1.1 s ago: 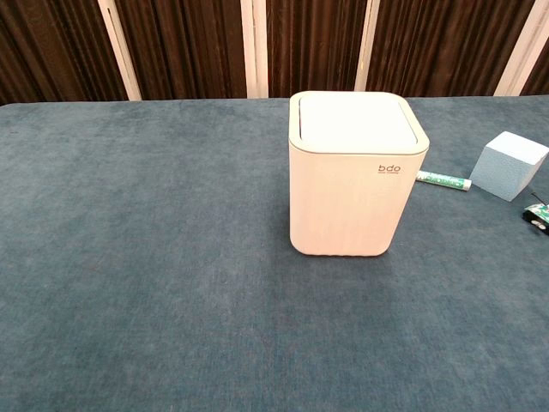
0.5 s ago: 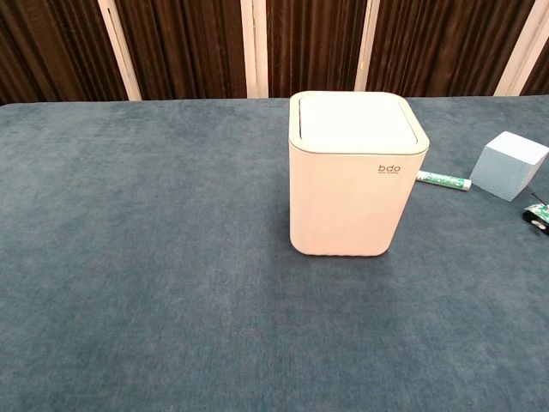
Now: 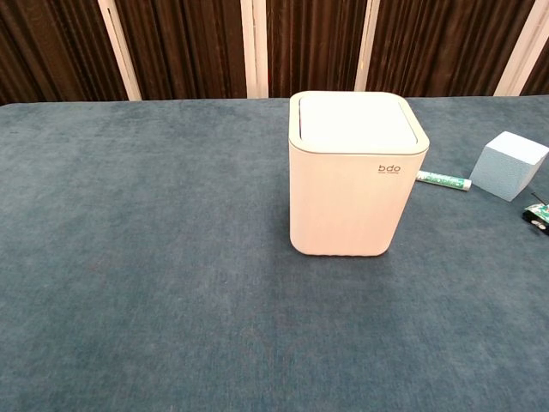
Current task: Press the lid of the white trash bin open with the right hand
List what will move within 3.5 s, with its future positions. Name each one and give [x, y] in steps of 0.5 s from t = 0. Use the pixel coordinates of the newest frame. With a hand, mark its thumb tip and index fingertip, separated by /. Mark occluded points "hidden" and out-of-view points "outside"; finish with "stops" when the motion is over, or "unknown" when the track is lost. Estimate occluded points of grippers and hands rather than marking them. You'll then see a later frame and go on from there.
white trash bin lid: [356, 120] [356, 120] [356, 120] [356, 120] [356, 120] [356, 121] [355, 121] [353, 91]
right robot hand: outside outside [543, 64]/[472, 62] [506, 58]/[412, 53] [450, 84]/[367, 81] [424, 114]/[358, 122] [417, 122]/[359, 136] [476, 87]/[431, 66]

